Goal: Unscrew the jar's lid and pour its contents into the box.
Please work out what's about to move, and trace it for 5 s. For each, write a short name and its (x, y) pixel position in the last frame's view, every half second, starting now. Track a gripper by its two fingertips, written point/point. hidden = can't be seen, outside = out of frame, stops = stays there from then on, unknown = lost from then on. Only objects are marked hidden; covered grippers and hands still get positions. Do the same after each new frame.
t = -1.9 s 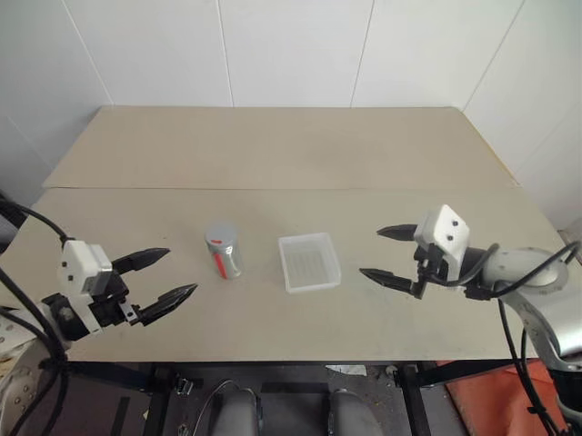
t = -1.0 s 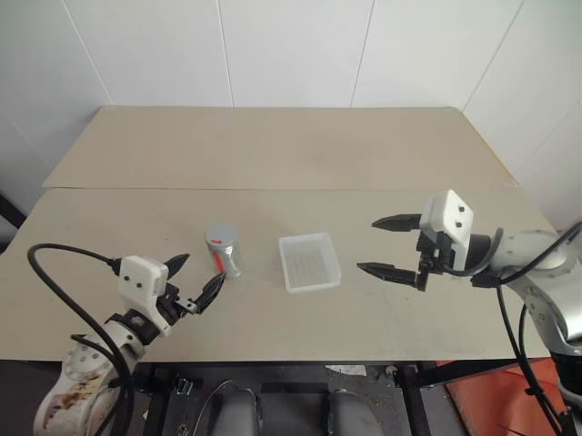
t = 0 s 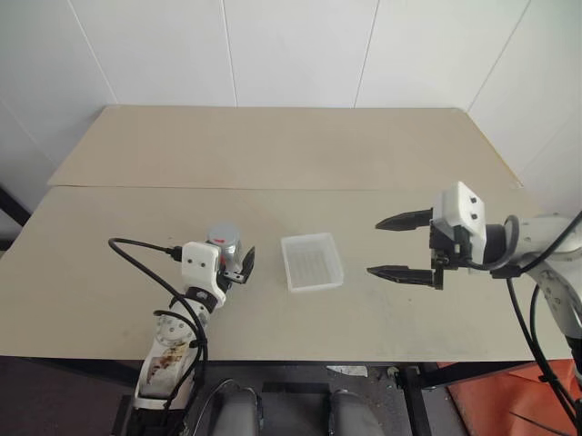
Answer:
silver jar with red stripe: (228, 255) (228, 255) (228, 247) (236, 225) (258, 229) (260, 227) (260, 234) (261, 241) (259, 242) (259, 237) (258, 233)
gray lid with red mark: (224, 235) (225, 235) (224, 226) (228, 194) (254, 201) (256, 200) (256, 206) (255, 213) (254, 213) (253, 208) (253, 203)
left gripper: (216, 239)/(254, 246) (220, 236)/(247, 240) (223, 229)/(247, 238) (254, 206)/(261, 228) (275, 214)/(281, 234) (277, 213)/(285, 233) (278, 221)/(283, 242) (279, 228)/(282, 250) (278, 226)/(280, 252) (277, 222)/(281, 246) (276, 219)/(281, 240)
right gripper: (375, 227)/(366, 270) (375, 227)/(367, 271) (354, 213)/(344, 256) (289, 163)/(270, 207) (264, 172)/(243, 212) (255, 176)/(234, 213) (251, 182)/(235, 223) (247, 187)/(237, 232) (253, 188)/(247, 234) (245, 182)/(235, 224) (238, 176)/(223, 215)

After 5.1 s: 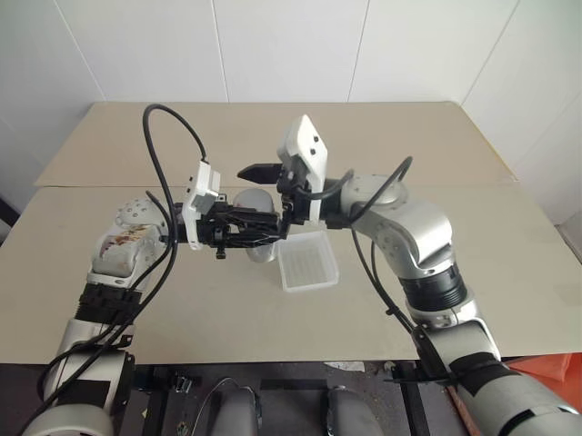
silver jar with red stripe: (258, 232) (249, 233) (248, 236) (255, 235) (261, 234) (258, 234) (244, 235) (245, 237) (254, 234) stops
gray lid with red mark: (253, 203) (243, 204) (242, 207) (250, 206) (256, 205) (254, 204) (238, 206) (239, 209) (248, 204) stops
left gripper: (276, 218)/(281, 239) (267, 218)/(272, 239) (270, 220)/(271, 243) (275, 220)/(279, 242) (279, 220)/(285, 241) (276, 219)/(282, 240) (263, 219)/(266, 241) (266, 221)/(268, 244) (275, 217)/(276, 241) stops
right gripper: (236, 175)/(220, 213) (262, 179)/(246, 216) (284, 170)/(264, 205) (258, 174)/(240, 212) (236, 174)/(218, 214) (239, 177)/(222, 218) (262, 179)/(246, 218) (290, 170)/(271, 205) (245, 180)/(228, 224) (236, 175)/(218, 214) (253, 176)/(234, 215)

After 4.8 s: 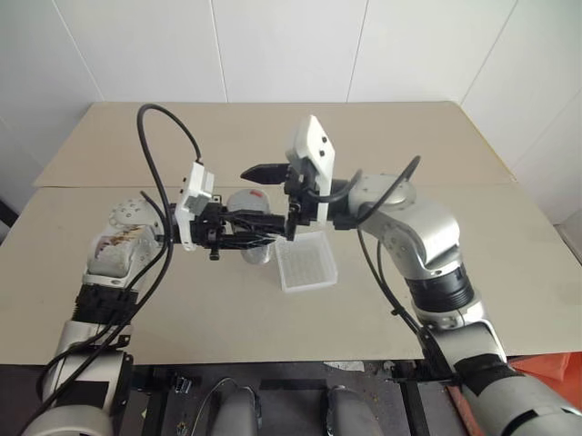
silver jar with red stripe: (253, 234) (250, 234) (249, 235) (250, 235) (250, 236) (250, 236) (250, 237) (250, 237) (249, 240) (243, 238) (238, 234)
gray lid with red mark: (247, 204) (244, 204) (243, 205) (244, 205) (245, 206) (245, 207) (245, 208) (244, 208) (249, 197) (297, 202) (355, 231)
left gripper: (273, 217)/(276, 240) (271, 217)/(273, 240) (271, 218)/(272, 241) (271, 218)/(273, 242) (271, 219)/(274, 242) (271, 219)/(274, 243) (271, 219)/(274, 243) (270, 220)/(273, 243) (269, 225)/(271, 249) (263, 224)/(266, 248) (258, 219)/(262, 242)
right gripper: (240, 176)/(221, 216) (274, 177)/(254, 214) (270, 182)/(252, 224) (245, 182)/(227, 228) (240, 175)/(222, 219) (242, 177)/(224, 221) (243, 181)/(226, 224) (240, 188)/(226, 225) (244, 182)/(232, 213) (295, 188)/(280, 212) (356, 220)/(339, 235)

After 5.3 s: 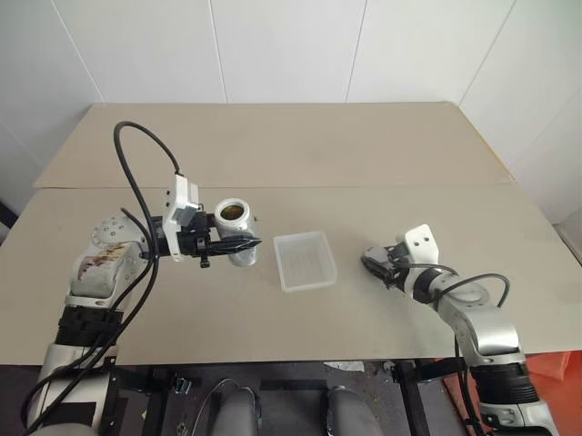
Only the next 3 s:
silver jar with red stripe: (237, 233) (242, 213) (255, 199) (262, 187) (262, 185) (236, 222) (233, 226)
small brown nut: (234, 215) hidden (276, 229) (285, 253) (292, 272) stops
left gripper: (256, 219)/(262, 241) (256, 198)/(263, 223) (272, 179)/(271, 206) (275, 169)/(276, 195) (269, 169)/(276, 191) (226, 209)/(254, 215) (219, 222)/(256, 232)
right gripper: (375, 249)/(361, 259) (377, 233)/(353, 257) (364, 231)/(344, 258) (359, 231)/(341, 259) (356, 230)/(338, 260) (356, 226)/(339, 257) (356, 224)/(339, 256)

